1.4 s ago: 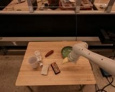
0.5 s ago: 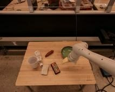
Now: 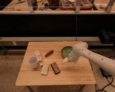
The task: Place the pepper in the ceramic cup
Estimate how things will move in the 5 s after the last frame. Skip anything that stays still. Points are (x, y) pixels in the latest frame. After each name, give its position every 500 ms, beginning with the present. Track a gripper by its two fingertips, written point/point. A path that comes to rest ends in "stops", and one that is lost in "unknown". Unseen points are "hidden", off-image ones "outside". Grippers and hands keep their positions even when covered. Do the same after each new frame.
green bowl: (68, 53) (68, 53) (69, 52) (69, 52) (70, 53) (72, 52) (72, 52) (72, 52) (72, 52) hidden (72, 52)
robot's right gripper: (73, 64)/(62, 64) (73, 64)/(62, 64) (72, 63)/(61, 63) (63, 57)/(53, 58) (62, 56)/(52, 56) (60, 54)/(50, 54) (58, 52)/(48, 50) (58, 52)/(48, 49) (55, 54)/(45, 50) (54, 55)/(44, 52) (53, 56)/(44, 51)

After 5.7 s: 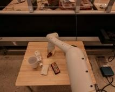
dark red pepper: (50, 54) (49, 52) (47, 46) (40, 44) (37, 45) (34, 49) (29, 57) (29, 59) (31, 60) (32, 59) (32, 60)
robot's right gripper: (51, 55)/(47, 53) (48, 52)/(48, 52) (46, 46)/(46, 45) (39, 43)/(38, 43) (36, 44)/(35, 44) (33, 48)/(32, 48) (27, 57)/(26, 57) (27, 59)/(27, 59) (30, 60)/(29, 59) (31, 59)/(28, 59) (34, 59)/(26, 60)

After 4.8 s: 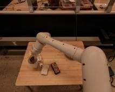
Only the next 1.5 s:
robot's right gripper: (33, 60)/(27, 60) (34, 59)/(26, 60) (34, 60)/(26, 60) (36, 59)/(25, 60)

